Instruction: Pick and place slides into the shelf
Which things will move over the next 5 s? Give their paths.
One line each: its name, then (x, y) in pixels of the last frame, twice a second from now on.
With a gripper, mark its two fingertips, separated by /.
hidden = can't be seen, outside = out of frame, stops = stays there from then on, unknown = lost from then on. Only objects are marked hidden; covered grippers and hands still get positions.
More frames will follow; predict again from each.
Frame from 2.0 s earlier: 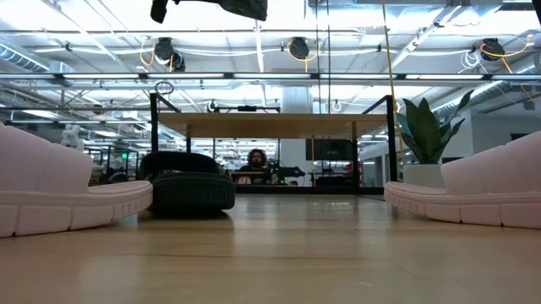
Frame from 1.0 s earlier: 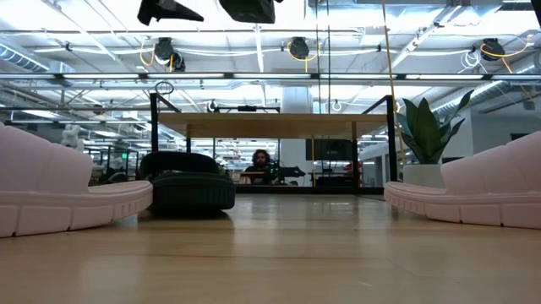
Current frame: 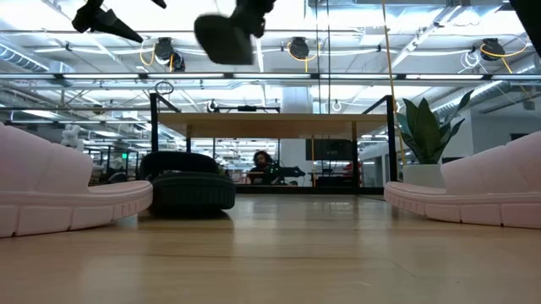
black slide sandal: (224, 39) (211, 68) (206, 83) (203, 91) (202, 96) (202, 97) (197, 103) (194, 102) stops
robot's right gripper: (231, 24)/(231, 24) (222, 51)/(222, 51) (217, 65)/(217, 65) (211, 76)/(211, 76) (213, 84)/(213, 84) (215, 84)/(215, 84) (213, 95)/(213, 95) (210, 92)/(210, 92) (207, 91)/(207, 91) (203, 91)/(204, 90) (201, 93)/(204, 89)

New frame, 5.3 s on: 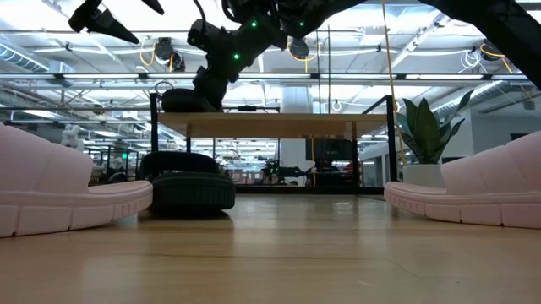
robot's left gripper: (143, 43)/(167, 16) (146, 42)/(166, 11) (139, 24)/outside (150, 78)/(164, 39) (147, 90)/(173, 51) (155, 116)/(189, 87) (156, 133)/(187, 132) (159, 129)/(180, 138) (151, 156)/(173, 172) (147, 163)/(172, 179) (154, 151)/(178, 169)
robot's right gripper: (198, 91)/(201, 85) (217, 41)/(220, 32) outside outside outside outside outside outside outside stops

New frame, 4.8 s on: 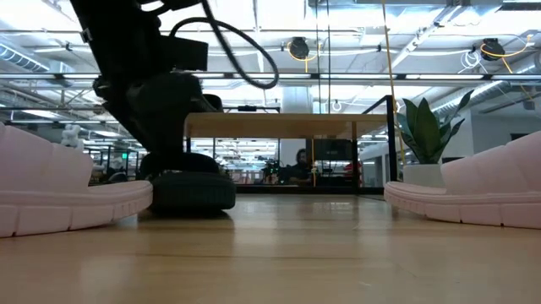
robot's left gripper: (154, 152)/(180, 168) (157, 152)/(182, 169) (158, 155)/(183, 172) (157, 155)/(182, 172) (156, 156)/(183, 172) (152, 148)/(175, 169) (158, 146)/(175, 164) (166, 155)/(171, 163) (170, 159)/(174, 166) (168, 161)/(173, 167) (162, 161)/(174, 174)

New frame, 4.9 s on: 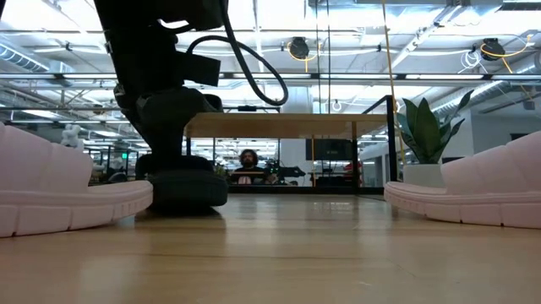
robot's left gripper: (164, 161)/(175, 173) (162, 159)/(172, 172) (166, 161)/(170, 171) (168, 162)/(175, 171) (174, 151)/(178, 159) (197, 112)/(204, 117) (187, 117)/(191, 122) (199, 111)/(206, 119) (176, 127)/(180, 144) (192, 152)/(190, 168) (182, 150)/(180, 165)

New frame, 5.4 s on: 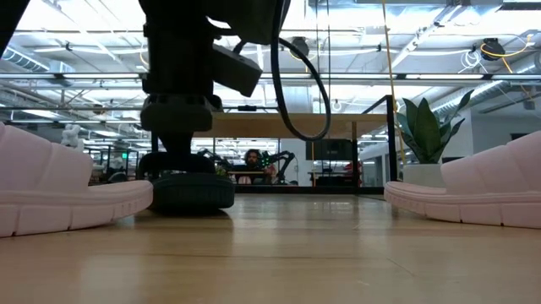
black slide sandal: (185, 183) (185, 183) (185, 183) (184, 183) (182, 182) (186, 173) (214, 116) (255, 32) (271, 2) (255, 14) (242, 38)
robot's left gripper: (179, 148)/(178, 164) (171, 150)/(168, 176) (162, 154)/(160, 179) (169, 155)/(168, 179) (158, 162)/(156, 186) (160, 176)/(160, 177) (187, 133)/(187, 133) (233, 48)/(233, 48) outside (252, 19)/(252, 19) (240, 49)/(240, 49)

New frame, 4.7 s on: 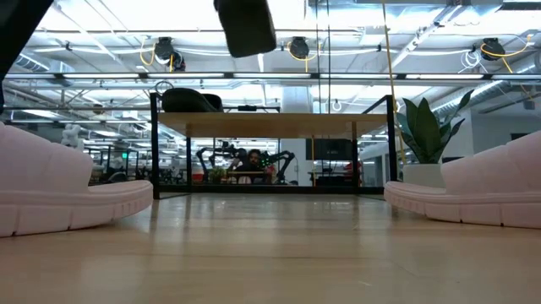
black slide sandal: (246, 22) (242, 42) (247, 56) (256, 72) (258, 82) (258, 90) (256, 90) (254, 84) (247, 86) (242, 91) (241, 95)
robot's left gripper: (247, 32)/(247, 32) (247, 52)/(247, 52) (245, 62)/(245, 62) (254, 81)/(254, 81) (256, 91)/(256, 91) (255, 99)/(255, 99) (254, 98)/(254, 98) (257, 84)/(257, 84) (253, 86)/(253, 86) (245, 99)/(245, 99) (247, 106)/(247, 106)

